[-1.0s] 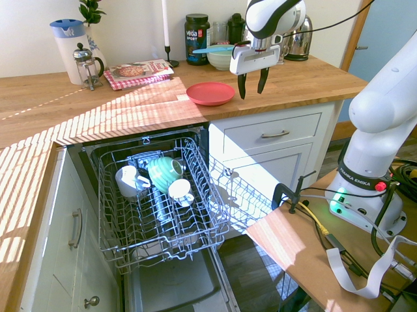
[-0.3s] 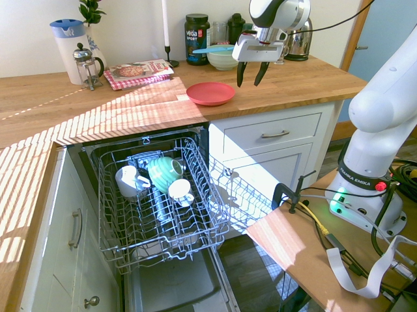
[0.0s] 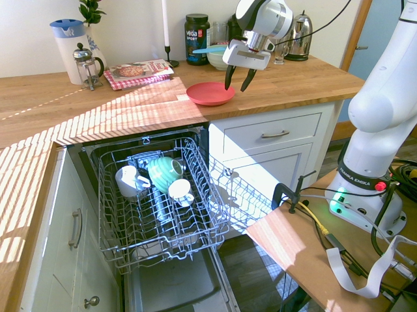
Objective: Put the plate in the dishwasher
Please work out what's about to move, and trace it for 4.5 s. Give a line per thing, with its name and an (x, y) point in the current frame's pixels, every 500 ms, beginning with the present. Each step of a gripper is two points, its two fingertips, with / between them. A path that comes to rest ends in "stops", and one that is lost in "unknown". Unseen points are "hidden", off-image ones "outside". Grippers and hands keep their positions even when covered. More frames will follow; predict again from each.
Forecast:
red plate: (210, 94) (210, 94) (210, 94) (208, 94) (207, 93) (191, 71) (148, 74) (148, 176) (148, 202) (150, 208)
gripper: (244, 89)/(229, 87) (234, 92)/(219, 89) (232, 92)/(219, 89) (230, 93)/(223, 91) (227, 90)/(225, 90) (211, 58)/(211, 58) (148, 40)/(148, 40) (141, 141)/(141, 141) (128, 175)/(128, 175) (128, 190)/(128, 190)

